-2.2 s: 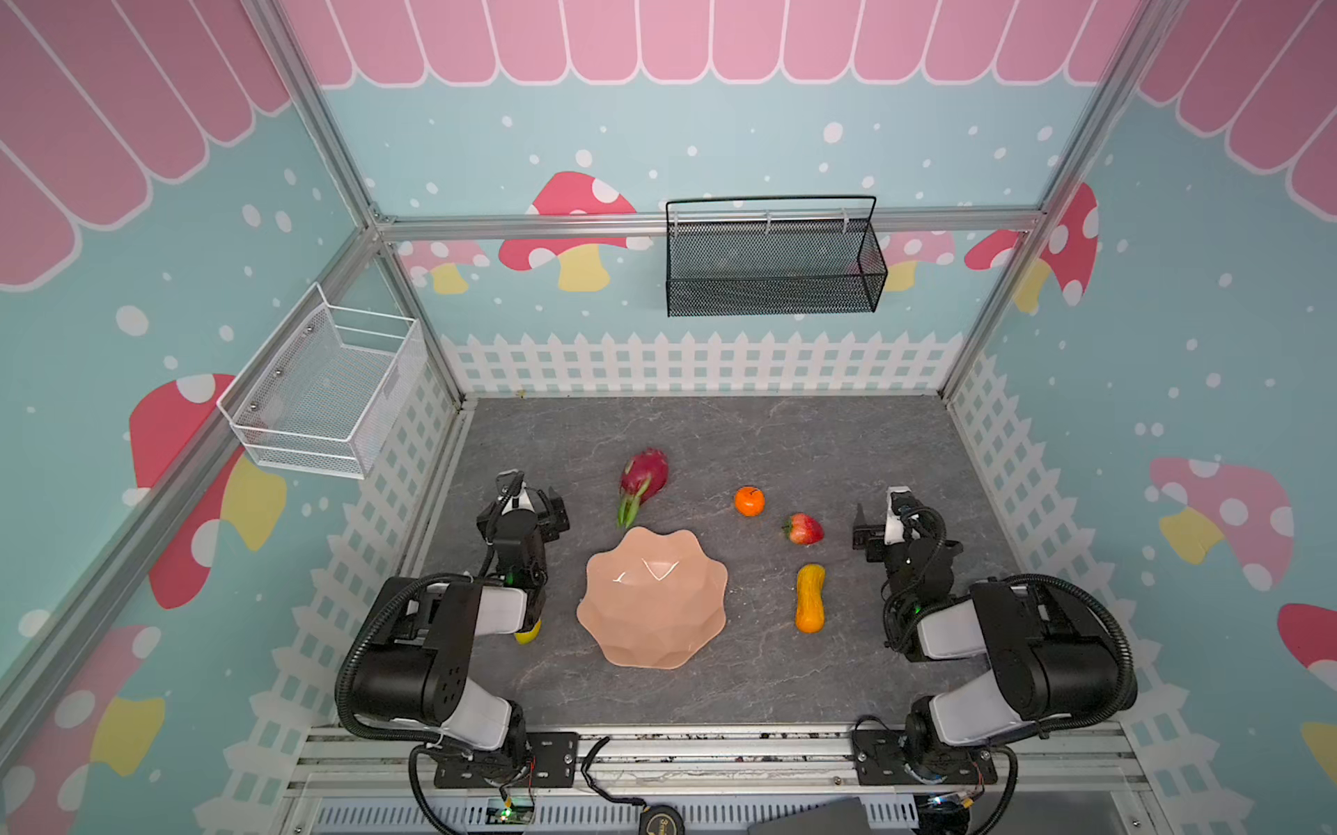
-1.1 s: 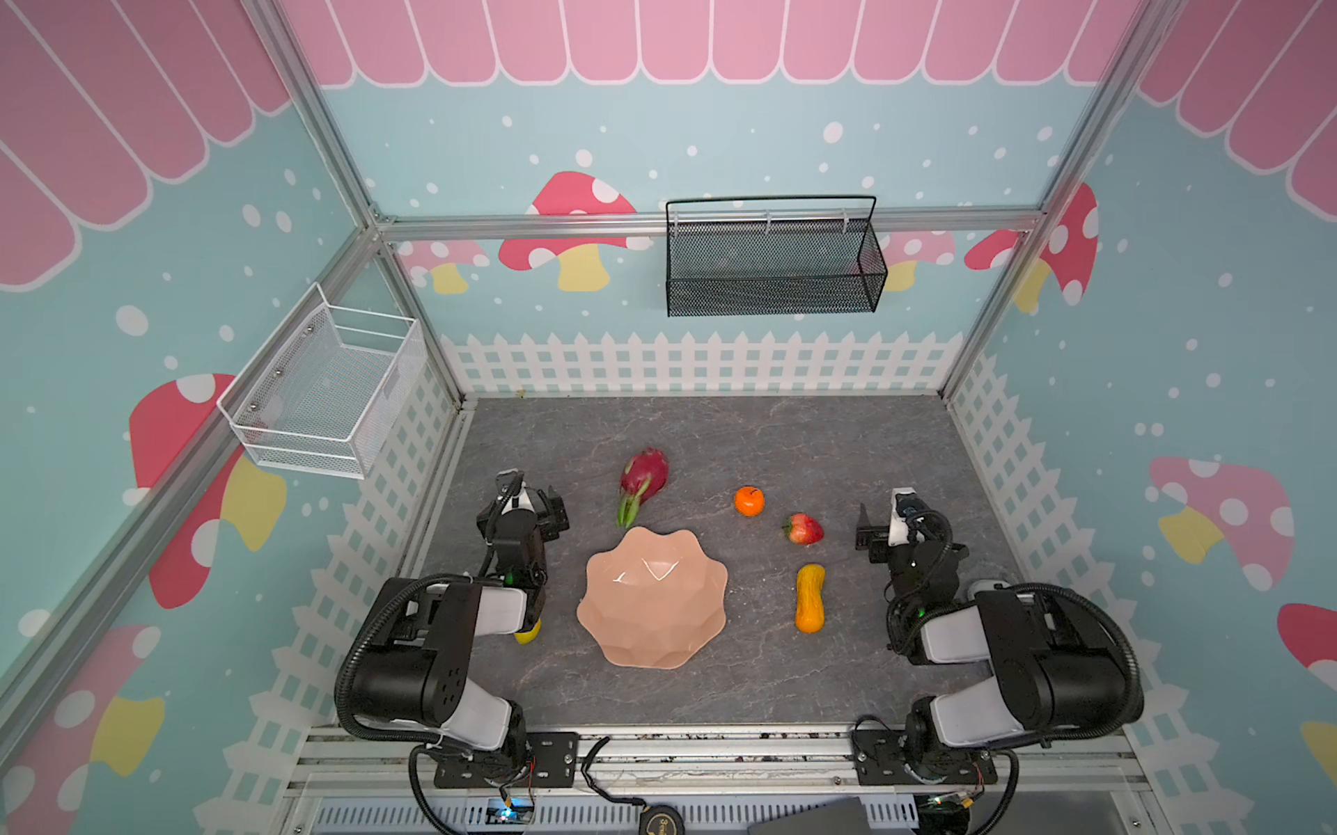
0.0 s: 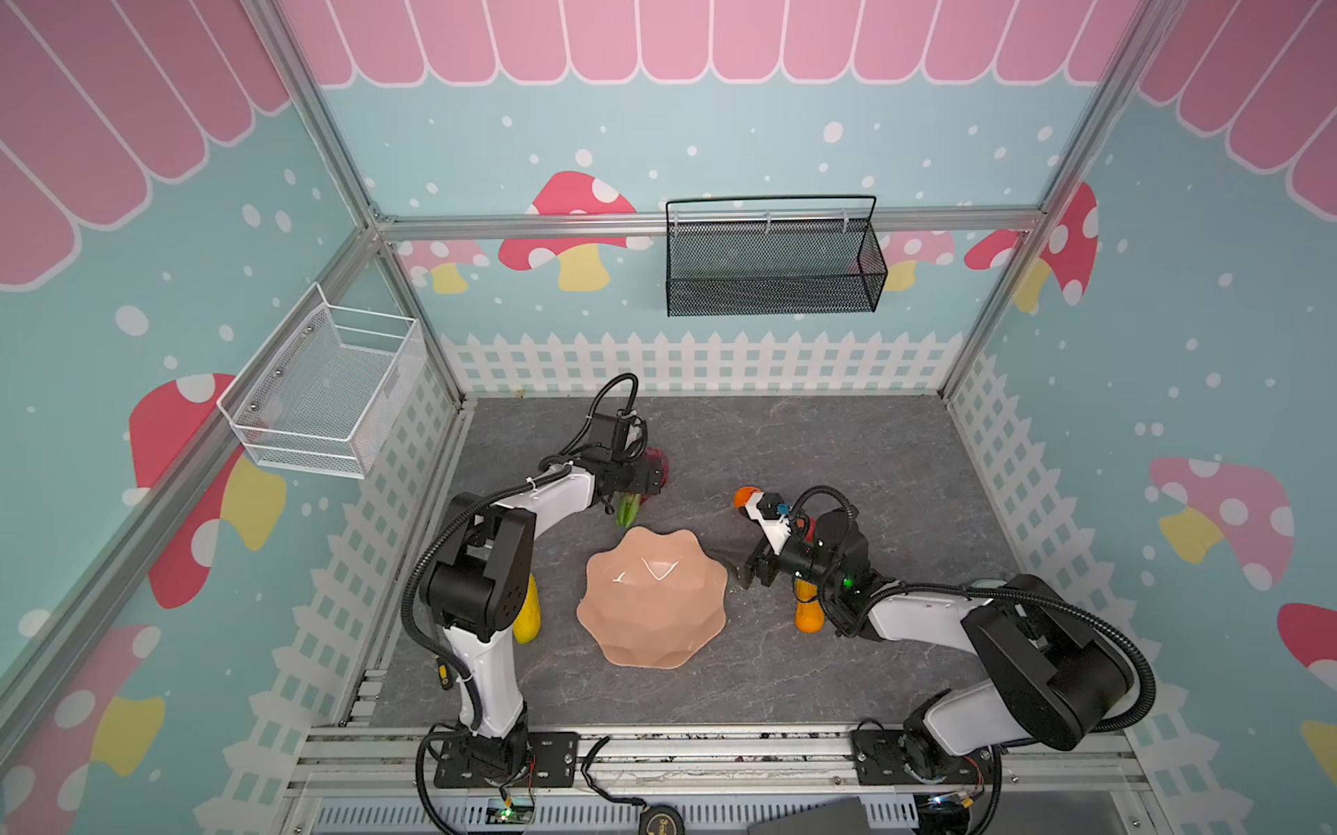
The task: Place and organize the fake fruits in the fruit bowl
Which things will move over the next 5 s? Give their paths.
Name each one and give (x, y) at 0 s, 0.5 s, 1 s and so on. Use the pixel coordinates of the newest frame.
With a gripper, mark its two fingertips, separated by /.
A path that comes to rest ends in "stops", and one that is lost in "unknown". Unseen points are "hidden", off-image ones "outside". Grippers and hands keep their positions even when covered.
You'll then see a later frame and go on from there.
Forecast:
magenta dragon fruit with green stem: (643, 482) (641, 476) (636, 498) (647, 580) (649, 597) stops
small round orange: (750, 501) (750, 501) (750, 501) (750, 501) (750, 501) (750, 501) (750, 501) (749, 501) (748, 501) (746, 503) (723, 538)
robot's left gripper: (617, 468)/(661, 473) (625, 470)/(660, 474) (613, 455)/(653, 459) (619, 574)/(658, 582) (633, 579)/(671, 587) (637, 580)/(682, 589) (629, 559)/(680, 572) (617, 546)/(669, 561) (613, 552)/(666, 567) (610, 553)/(663, 567) (601, 559)/(654, 572)
robot's right gripper: (712, 550)/(739, 512) (710, 557)/(736, 520) (712, 552)/(738, 512) (716, 560)/(739, 516) (715, 567)/(737, 525) (714, 569)/(736, 526) (728, 541)/(763, 512) (736, 506)/(772, 492) (736, 506)/(766, 495) (740, 506)/(761, 497) (715, 553)/(731, 536)

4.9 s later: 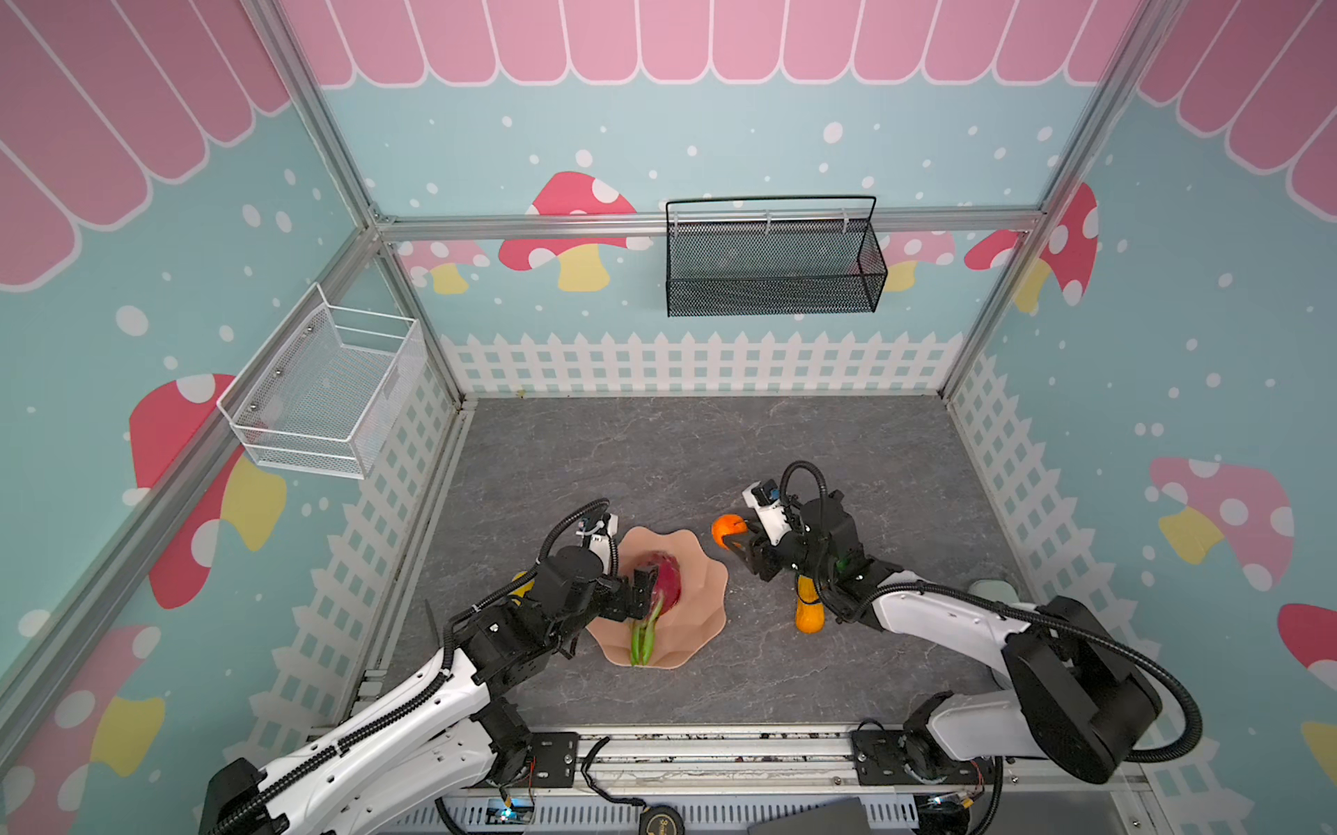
small round orange: (729, 530) (698, 572) (691, 576) stops
orange-yellow squash: (810, 599) (810, 599) hidden (810, 599) (810, 599) (770, 597) (722, 603) (686, 617) (677, 620) stops
robot's left gripper: (602, 557)/(656, 571) (599, 563)/(652, 575) (597, 564)/(650, 577) (604, 568)/(656, 582) (630, 578)/(679, 600) (610, 564)/(662, 583) (595, 562)/(650, 577) (578, 566)/(634, 580) (595, 584)/(650, 600) (593, 592)/(647, 606) (510, 576)/(569, 564)
robot's right gripper: (725, 538)/(742, 523) (695, 582)/(709, 562) (687, 588)/(707, 561) (728, 552)/(768, 531) (797, 598)/(835, 594) (772, 587)/(790, 579) (701, 624)/(706, 601) (684, 635)/(679, 608) (682, 636)/(674, 608) (681, 636)/(672, 602) (651, 633)/(647, 568)

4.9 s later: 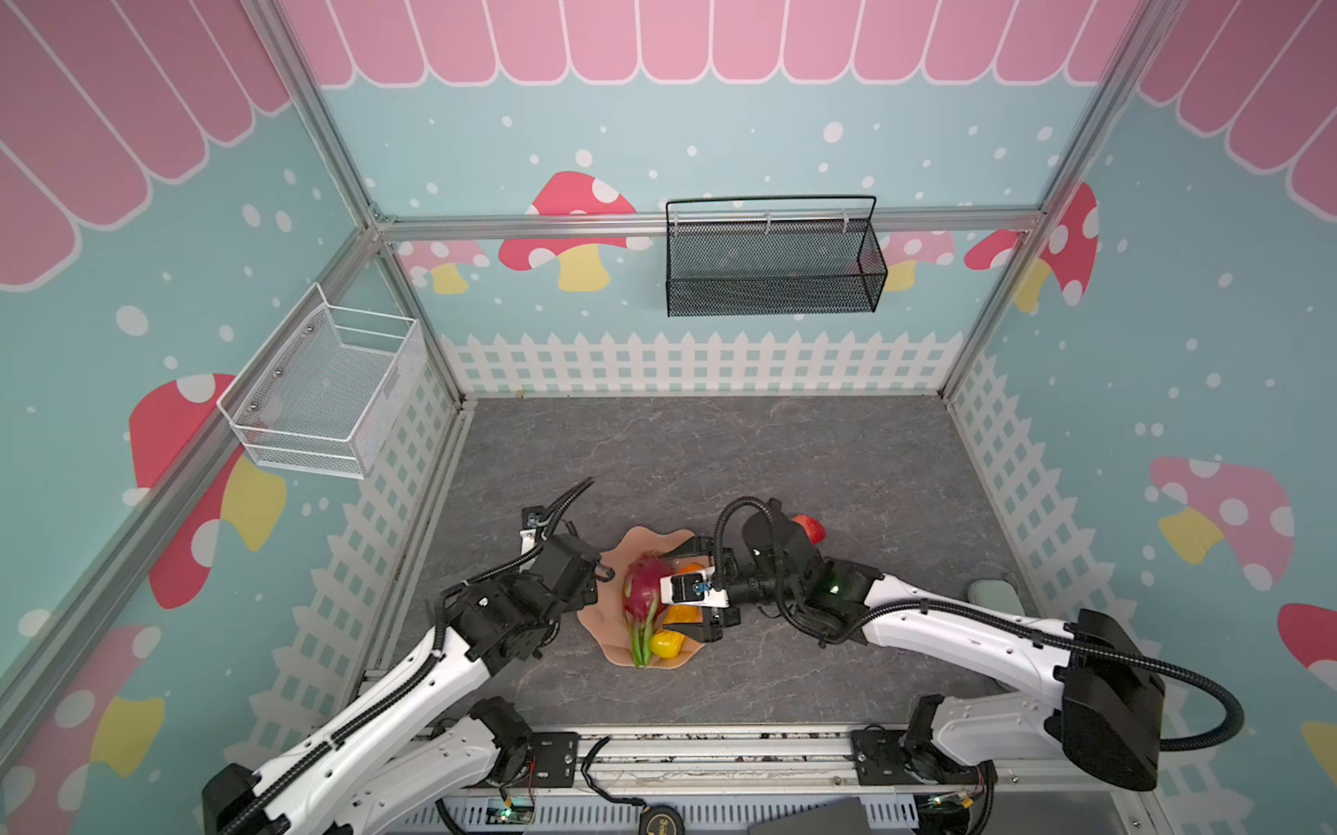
oblong yellow fruit: hidden (531, 605) (538, 596) (557, 563) (606, 589) (610, 591) (610, 591) (608, 595) (608, 595) hidden hidden
robot's left gripper: (519, 574)/(581, 566) (505, 608)/(546, 589) (523, 608)/(547, 597) (565, 572)/(587, 566) (597, 592)/(620, 590) (597, 595)/(623, 593) (596, 595)/(626, 593) (594, 592)/(627, 589) (628, 576)/(679, 586) (668, 563)/(719, 578) (669, 555)/(720, 573)
robot's right gripper: (663, 625)/(659, 561) (633, 688)/(631, 622) (635, 666)/(638, 600) (650, 644)/(657, 580) (651, 644)/(657, 581) (651, 645)/(656, 582) (652, 644)/(658, 581) (677, 591)/(700, 541) (771, 517)/(816, 503) (774, 523)/(816, 510) (770, 531)/(807, 498)

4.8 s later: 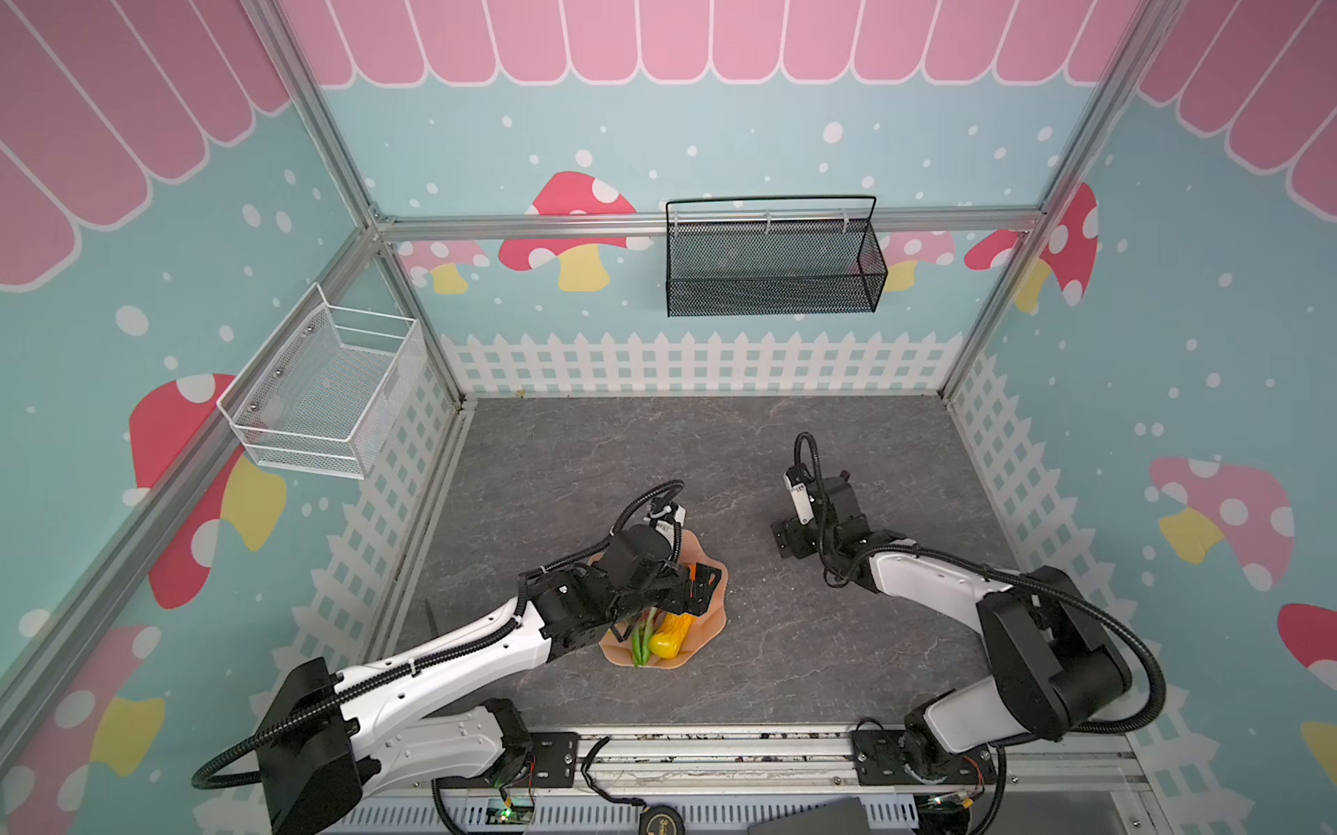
robot's left gripper: (667, 559)/(719, 575) (667, 554)/(718, 576) (639, 553)/(689, 571) (625, 552)/(677, 567) (601, 561)/(654, 572) (594, 568)/(647, 577) (591, 568)/(644, 578) (591, 570)/(644, 579) (582, 567)/(637, 575) (482, 554)/(543, 533) (482, 527)/(534, 508)
robot's right gripper: (775, 527)/(818, 509) (796, 561)/(818, 519) (794, 542)/(808, 509) (771, 533)/(777, 513) (697, 571)/(698, 546) (675, 558)/(677, 535) (669, 562)/(670, 540) (667, 574)/(670, 525) (680, 556)/(687, 499) (819, 516)/(868, 500) (863, 516)/(917, 514)

